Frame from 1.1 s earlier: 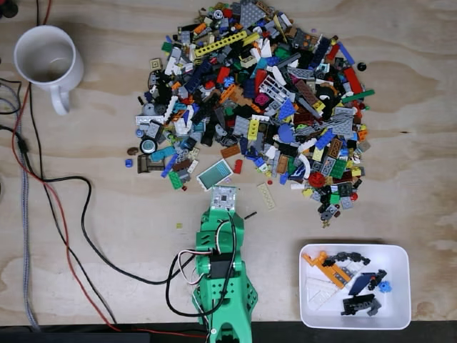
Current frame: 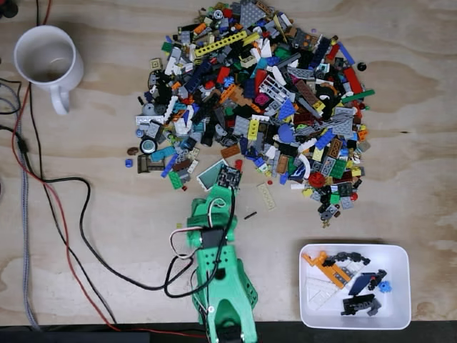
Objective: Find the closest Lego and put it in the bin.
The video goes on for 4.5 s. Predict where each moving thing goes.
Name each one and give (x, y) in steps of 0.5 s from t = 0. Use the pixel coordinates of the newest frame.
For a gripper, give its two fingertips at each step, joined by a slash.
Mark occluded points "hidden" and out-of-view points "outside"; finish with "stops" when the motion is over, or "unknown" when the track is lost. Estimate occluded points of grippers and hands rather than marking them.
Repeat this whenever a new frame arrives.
white Lego window with blue pane: (215, 174) hidden hidden hidden hidden hidden hidden hidden (386, 294) (386, 294)
gripper: (216, 208)/(212, 217) (208, 192)/(190, 202) (222, 195)/(203, 200) (222, 188)/(211, 191) (222, 186)/(211, 193) (303, 192)/(290, 194) (364, 277)/(349, 273) (369, 273)/(368, 273) (251, 198)/(251, 198) (218, 218)/(218, 218)

